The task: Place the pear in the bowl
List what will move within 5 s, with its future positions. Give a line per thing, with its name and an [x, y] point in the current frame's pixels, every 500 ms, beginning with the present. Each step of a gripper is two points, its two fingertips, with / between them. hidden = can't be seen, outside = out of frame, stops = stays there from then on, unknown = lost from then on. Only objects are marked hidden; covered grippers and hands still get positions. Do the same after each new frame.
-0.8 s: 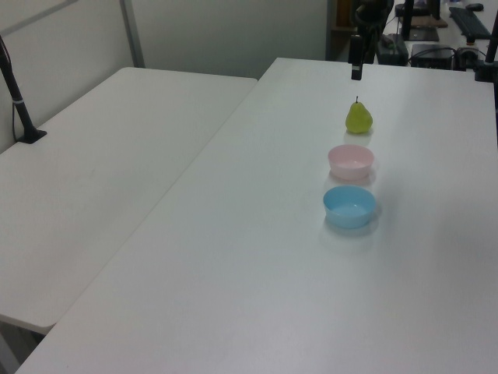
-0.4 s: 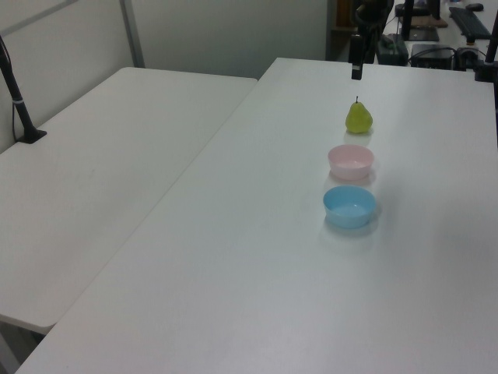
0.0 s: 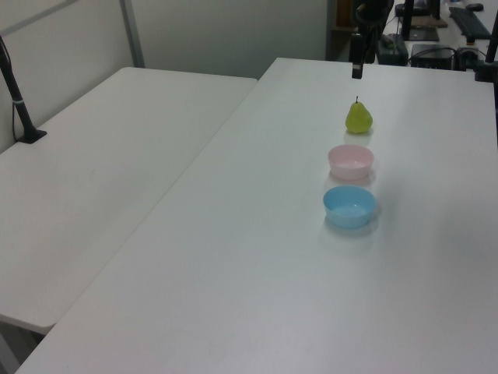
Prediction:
green pear: [359, 118] [359, 118] [359, 118] [359, 118] [359, 118] [358, 118] [358, 113] [365, 95] [361, 87] [355, 116] [352, 147]
gripper: [369, 63]/[357, 78] [376, 55]/[366, 69] [376, 55]/[368, 68] [365, 80]/[358, 94] [359, 104]/[353, 119] [361, 113]/[356, 128] [361, 115]/[357, 127] [368, 93]/[364, 104] [368, 79]/[364, 91] [358, 110]/[352, 123] [355, 142]/[349, 157]

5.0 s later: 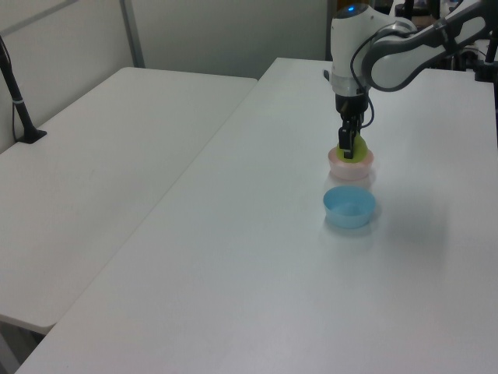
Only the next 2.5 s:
gripper: [355, 143]/[349, 157] [351, 153]/[345, 167] [353, 150]/[344, 168] [357, 117]/[346, 136] [353, 79]/[342, 98] unknown

